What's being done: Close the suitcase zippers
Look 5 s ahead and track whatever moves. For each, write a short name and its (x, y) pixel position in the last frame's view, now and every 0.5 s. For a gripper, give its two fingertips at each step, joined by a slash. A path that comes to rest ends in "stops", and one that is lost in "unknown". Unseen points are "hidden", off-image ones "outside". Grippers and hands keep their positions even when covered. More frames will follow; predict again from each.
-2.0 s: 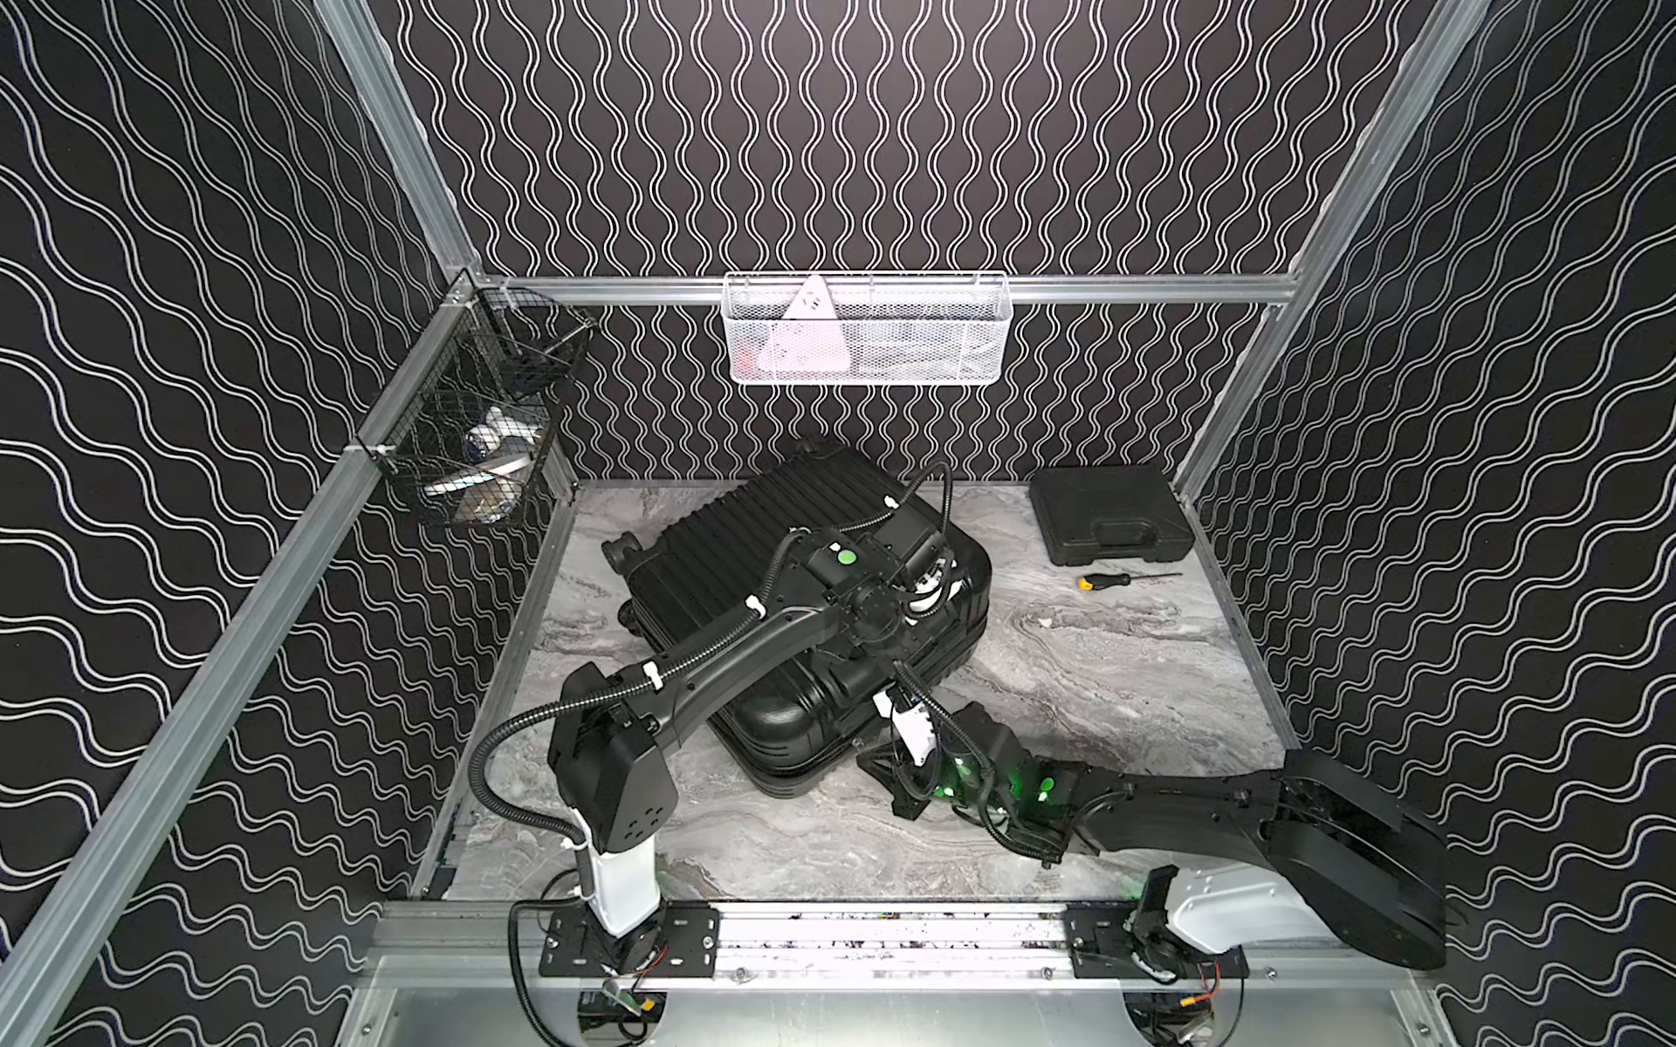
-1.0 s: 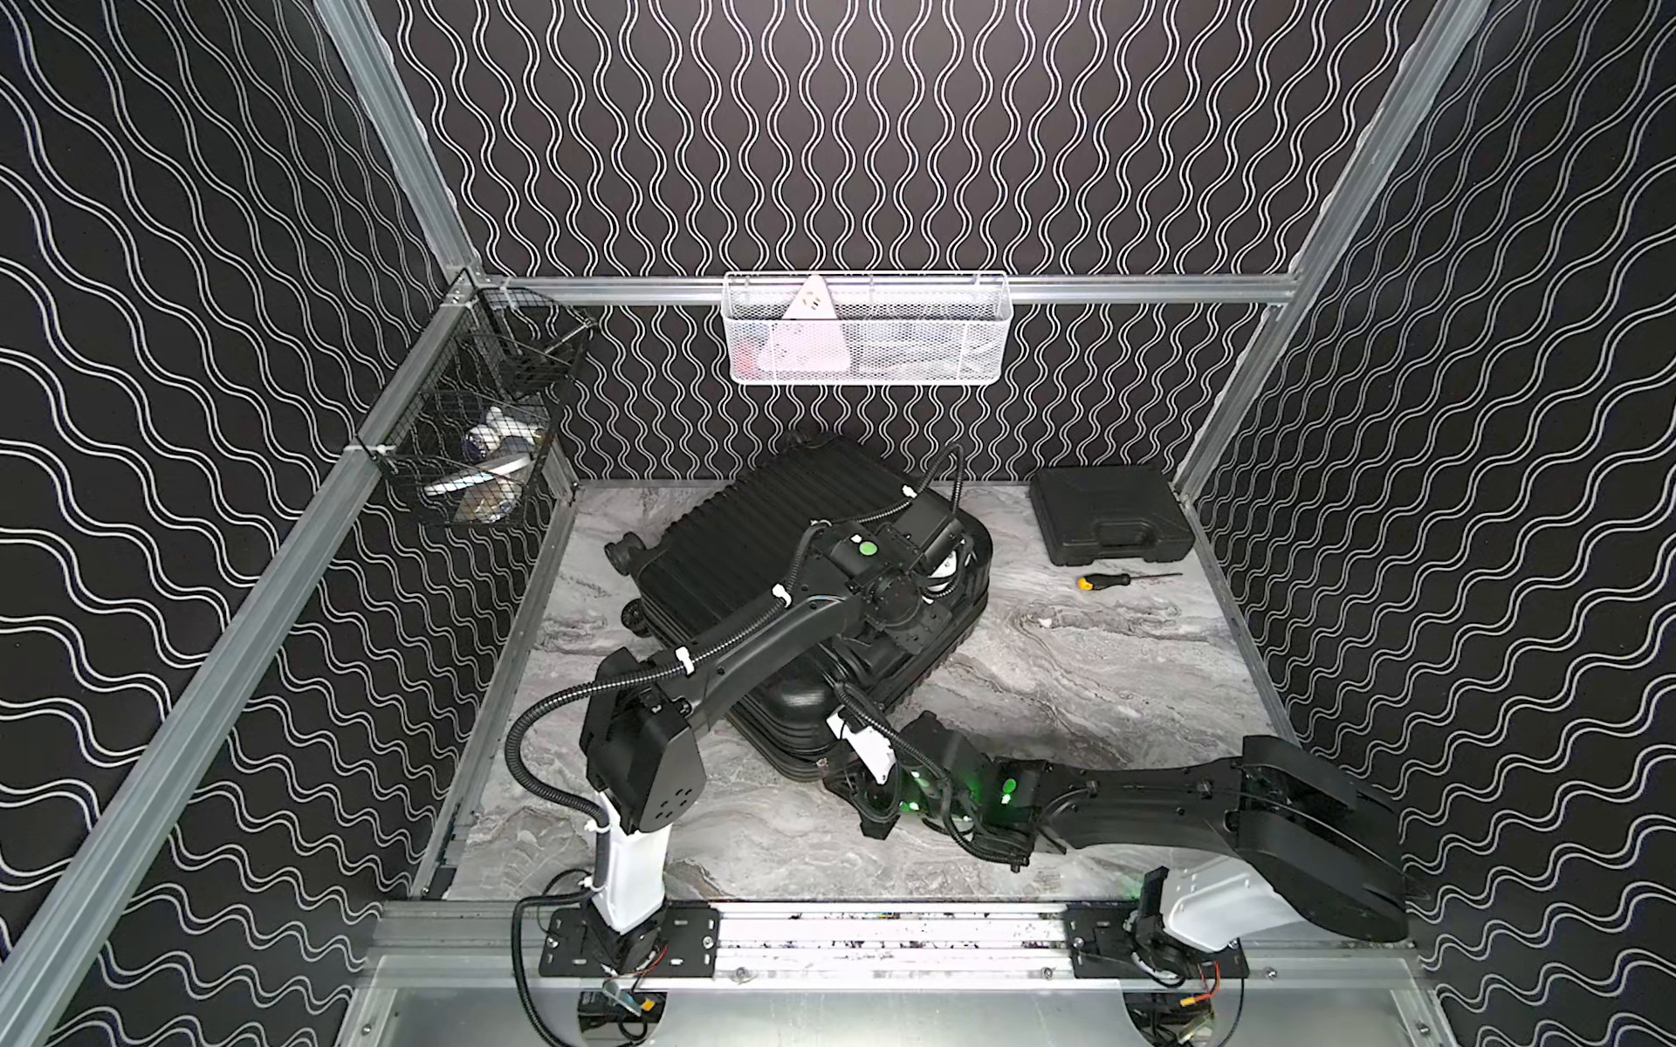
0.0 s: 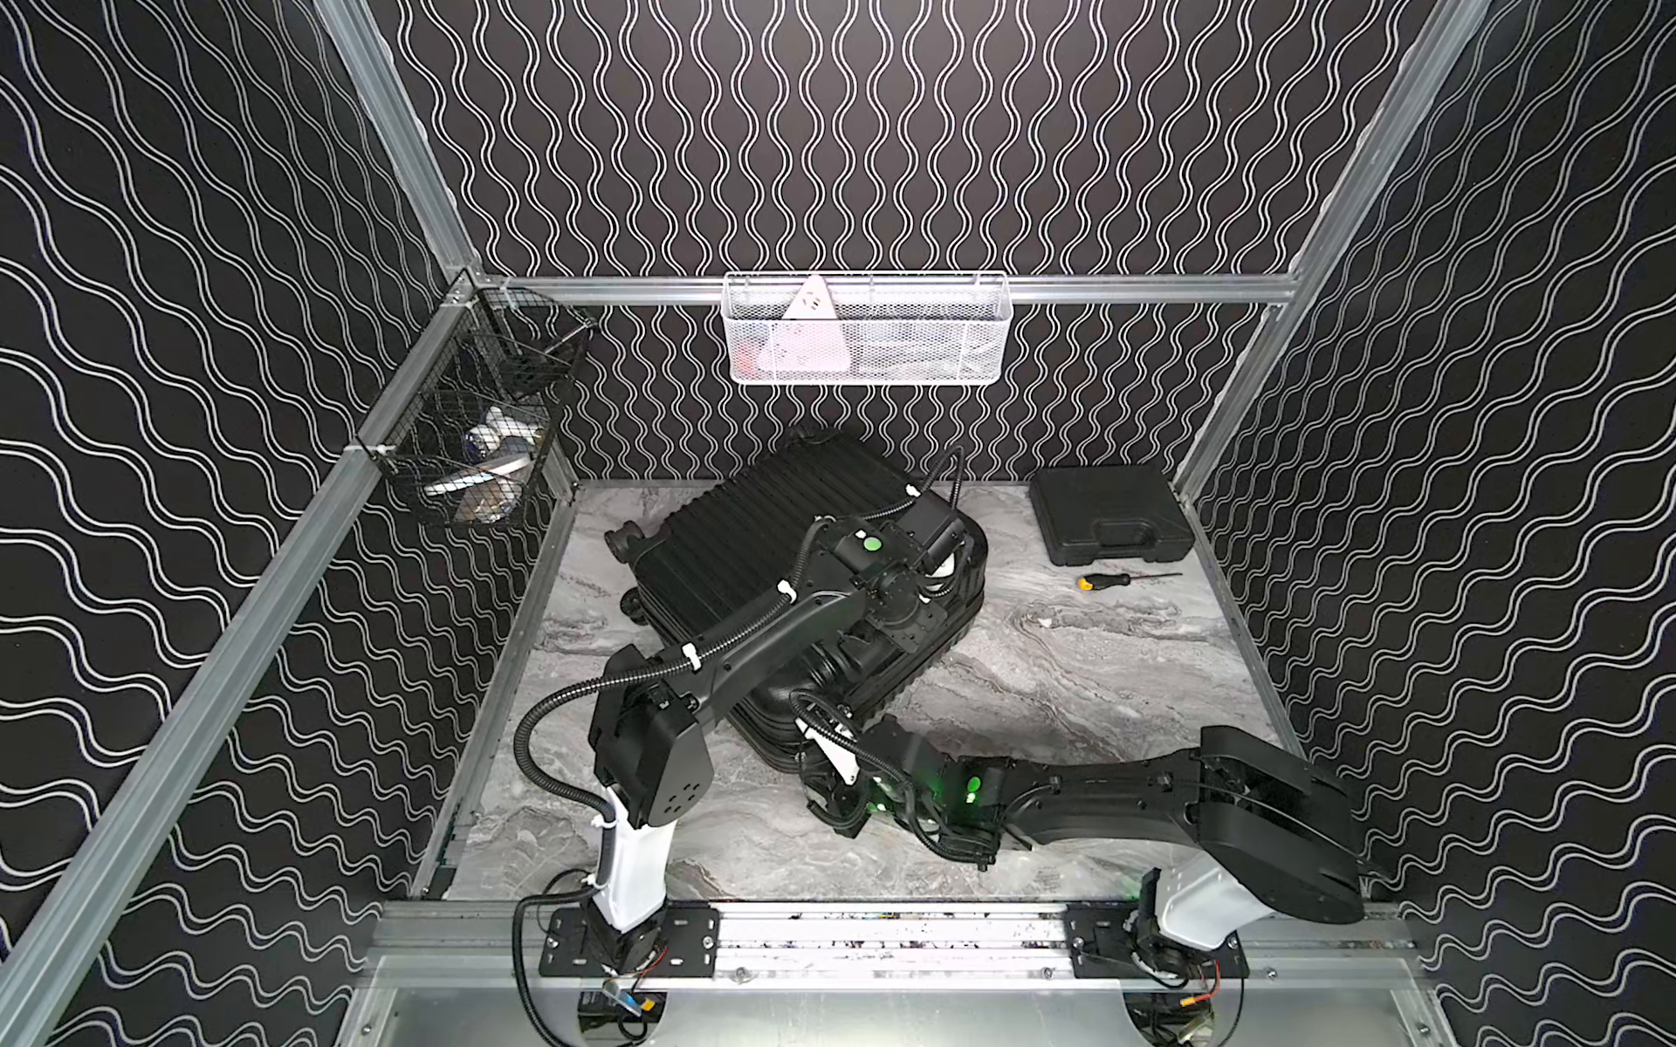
black hard-shell suitcase: (804, 597) (807, 605) (817, 607) (823, 604) (831, 598) stops
left gripper: (917, 639)/(896, 652) (924, 639)/(904, 652) (906, 615)/(885, 631) (836, 572)/(817, 607) (731, 552)/(717, 595) (698, 560)/(689, 601) (854, 643)/(829, 667) (953, 712)/(938, 725) (959, 715)/(943, 728) (951, 709)/(935, 722) (811, 537)/(793, 574)
right gripper: (801, 770)/(796, 777) (817, 772)/(812, 780) (890, 759)/(885, 767) (914, 747)/(909, 754) (956, 720)/(951, 728) (976, 705)/(971, 713) (975, 712)/(970, 720) (977, 720)/(972, 728) (977, 722)/(972, 730) (938, 733)/(932, 741) (938, 735)/(932, 743)

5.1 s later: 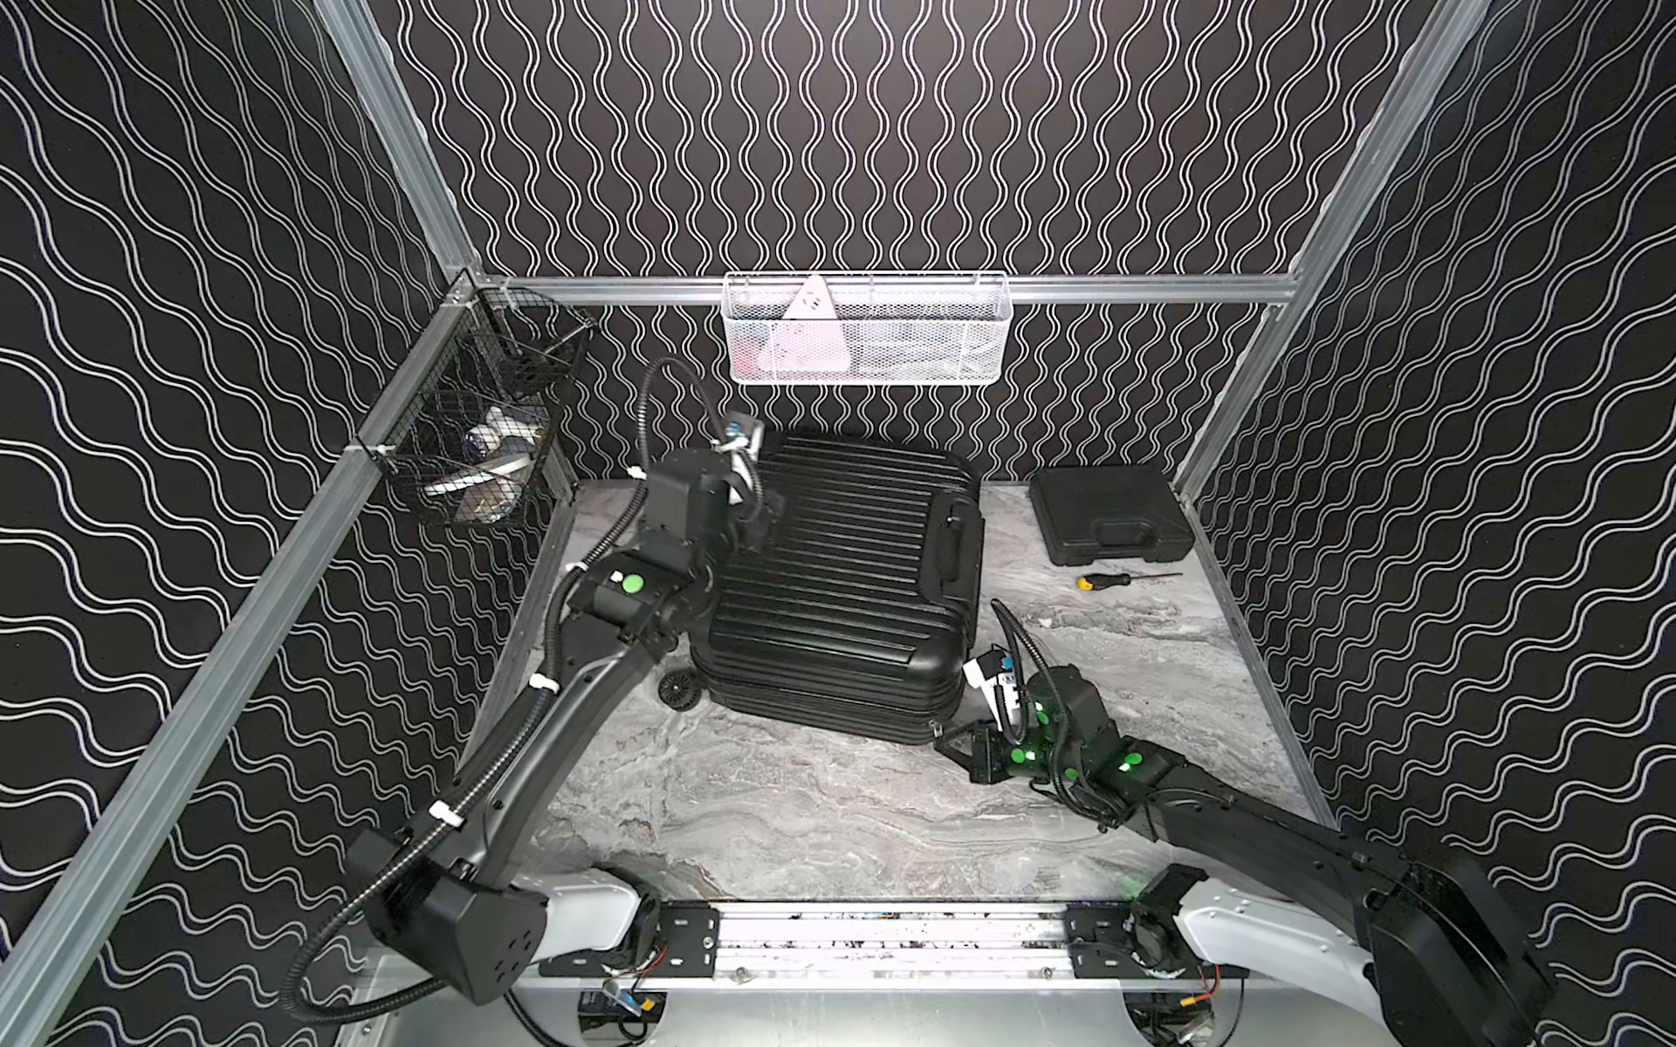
black hard-shell suitcase: (835, 586) (835, 586) (848, 587) (862, 588) (872, 589) (874, 590) (876, 591) (877, 592) (877, 593) (866, 595) (837, 596)
left gripper: (783, 503)/(765, 544) (697, 531)/(686, 568) (713, 567)/(703, 599) (730, 602)/(720, 630) (743, 636)/(732, 659) (741, 663)/(727, 685) (738, 690)/(722, 710) (739, 712)/(720, 730) (753, 710)/(731, 730) (776, 718)/(753, 740) (810, 739)/(788, 765)
right gripper: (938, 736)/(932, 743) (938, 736)/(932, 743) (958, 729)/(953, 737) (979, 722)/(973, 730) (995, 717)/(990, 725) (996, 715)/(991, 723) (997, 713)/(992, 721) (995, 713)/(989, 721) (978, 717)/(973, 725) (962, 715)/(957, 722) (945, 701)/(940, 709)

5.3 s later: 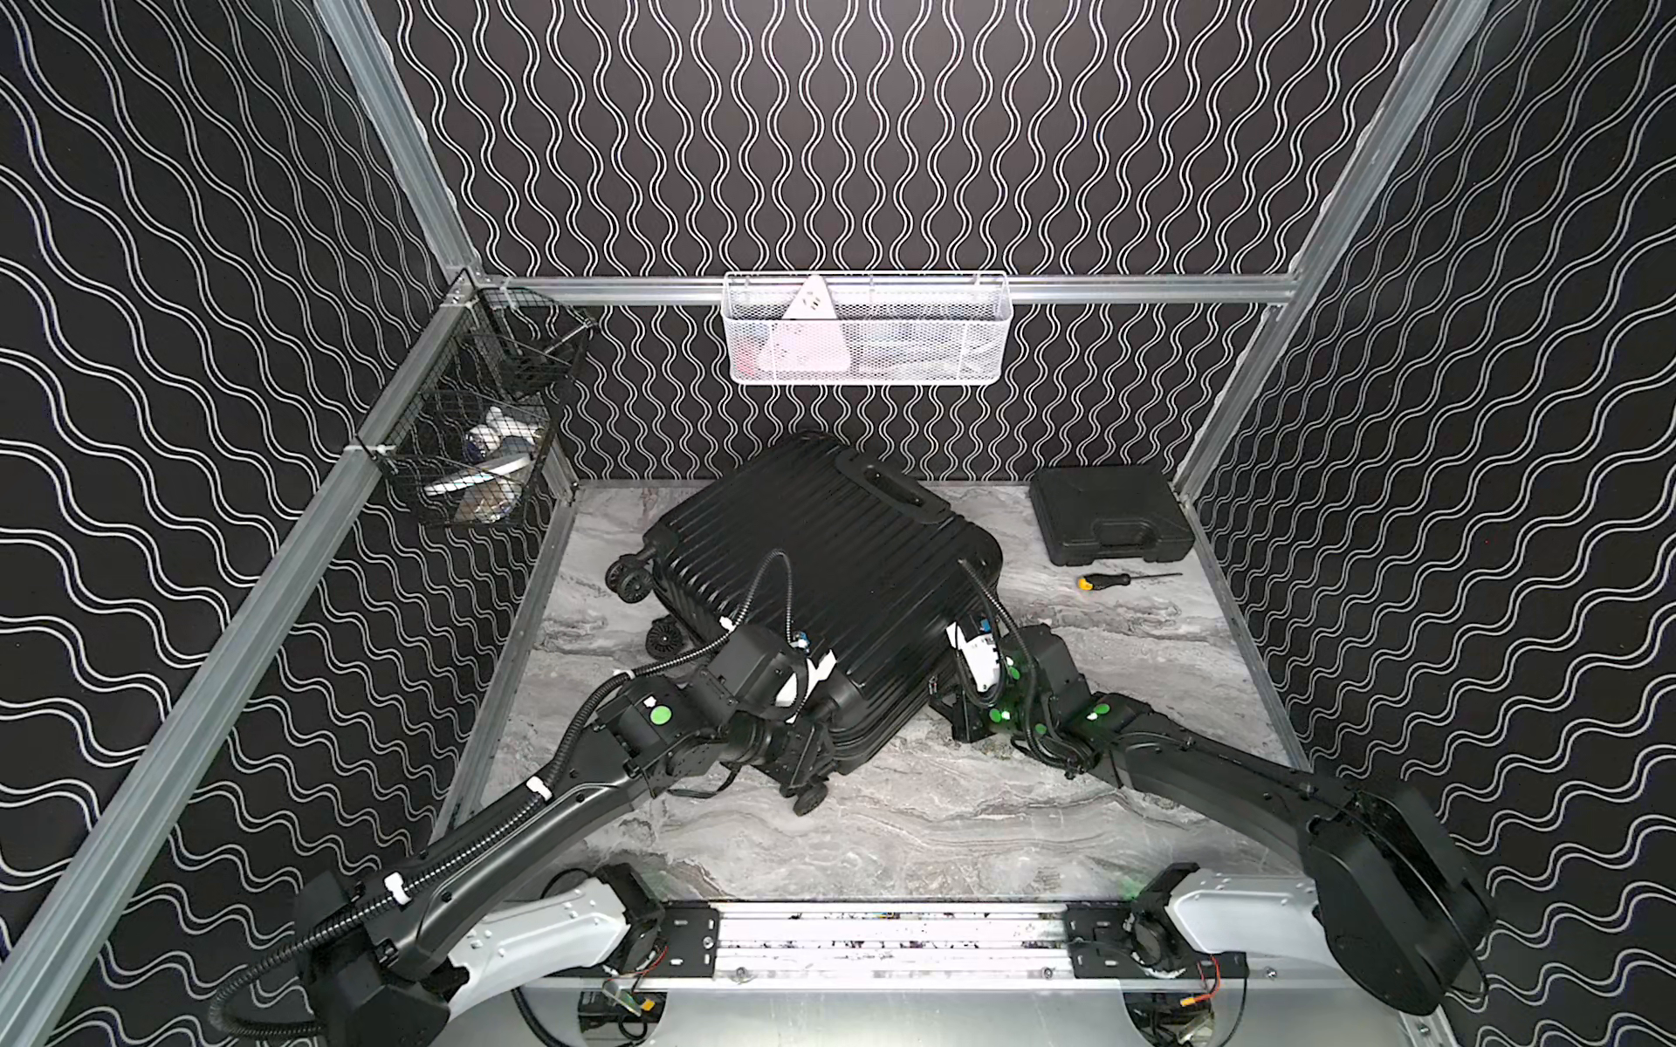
left gripper: (830, 751)/(809, 780) (841, 747)/(820, 776) (852, 742)/(832, 771) (860, 732)/(841, 761) (866, 726)/(847, 755) (848, 687)/(830, 722) (736, 591)/(725, 636) (676, 555)/(668, 599) (686, 568)/(678, 607) stops
right gripper: (935, 694)/(930, 701) (931, 709)/(926, 716) (917, 726)/(912, 734) (899, 743)/(894, 751) stops

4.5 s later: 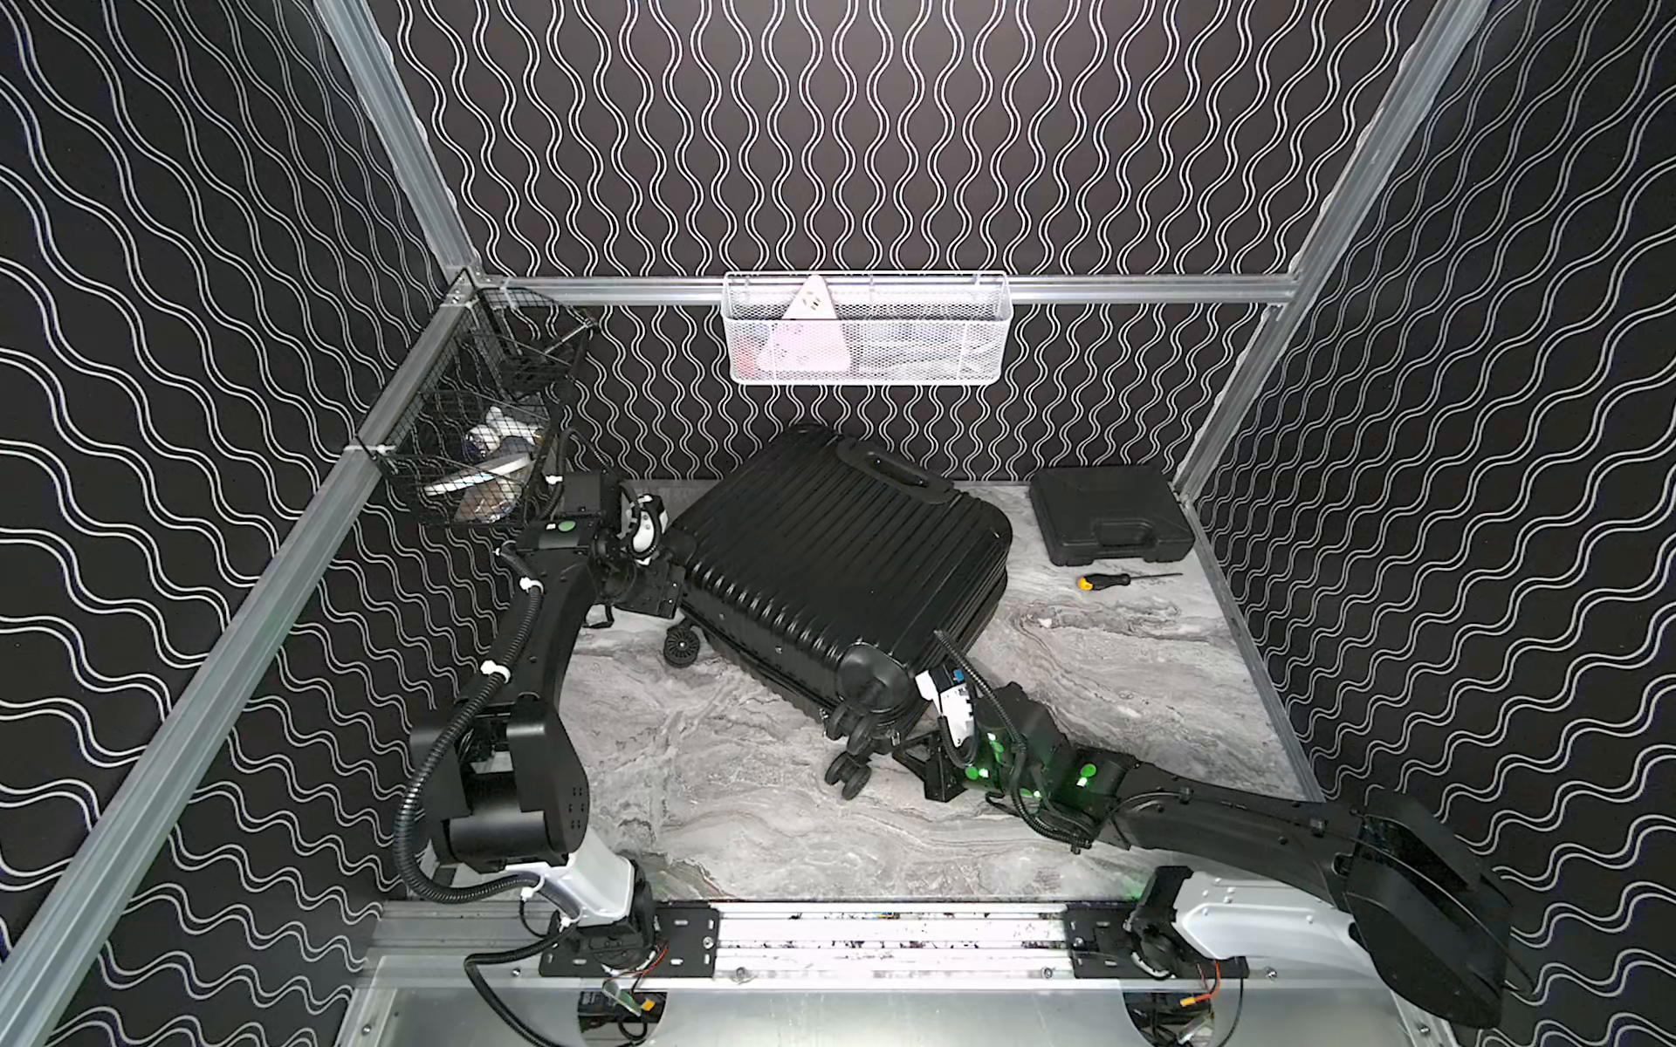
left gripper: (686, 573)/(678, 610) (686, 573)/(678, 610) (681, 592)/(673, 631) (676, 644)/(680, 672) (676, 654)/(681, 681) (678, 657)/(684, 682) (680, 659)/(688, 683) (684, 657)/(692, 680) (688, 655)/(694, 678) (702, 643)/(704, 673) (689, 615)/(690, 652)
right gripper: (896, 749)/(890, 756) (898, 749)/(893, 756) (924, 733)/(919, 741) (942, 731)/(937, 739) (936, 740)/(930, 748) (925, 734)/(920, 742) (915, 726)/(910, 734) (911, 720)/(906, 728) (914, 722)/(908, 730) (947, 729)/(942, 738) (987, 719)/(982, 734)

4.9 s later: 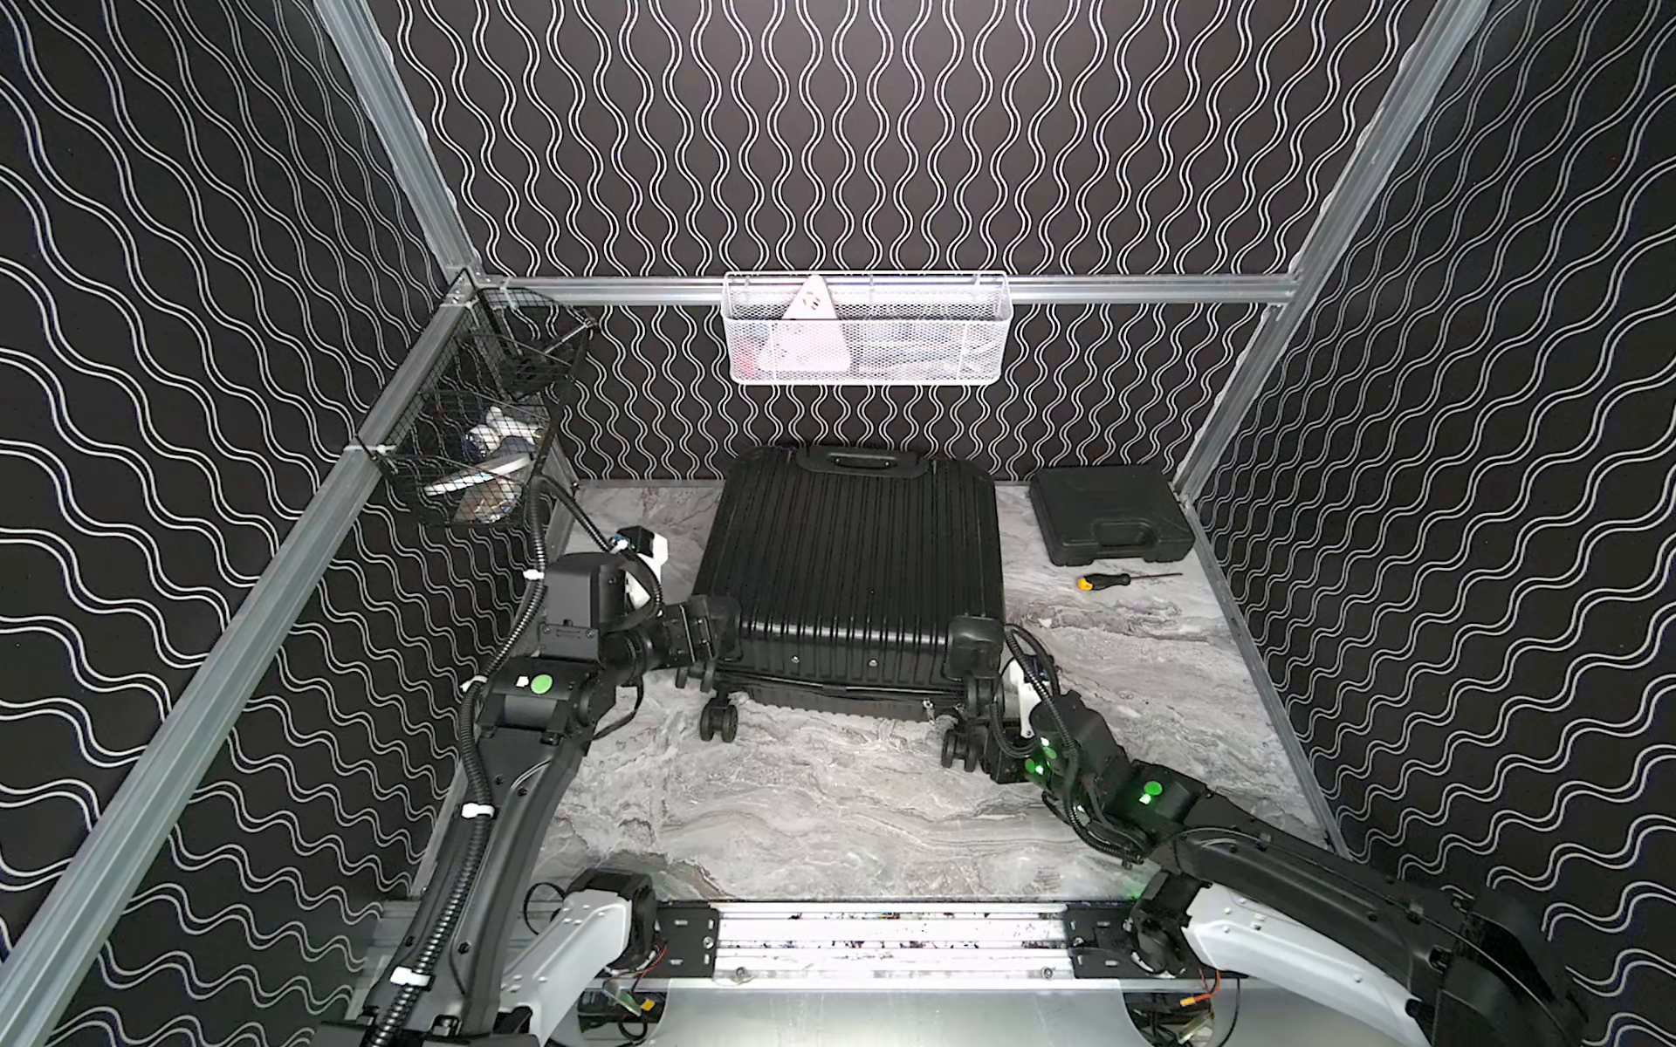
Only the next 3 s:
left gripper: (697, 620)/(697, 657) (660, 592)/(665, 633) (631, 618)/(636, 647) (664, 647)/(664, 673) (686, 664)/(684, 688) (696, 663)/(694, 687) (702, 662)/(699, 686)
right gripper: (977, 725)/(972, 738) (1029, 696)/(1021, 720) (1084, 657)/(1074, 675) (1094, 654)/(1082, 672) (1096, 648)/(1084, 666) (1081, 632)/(1072, 652) (1074, 623)/(1066, 644)

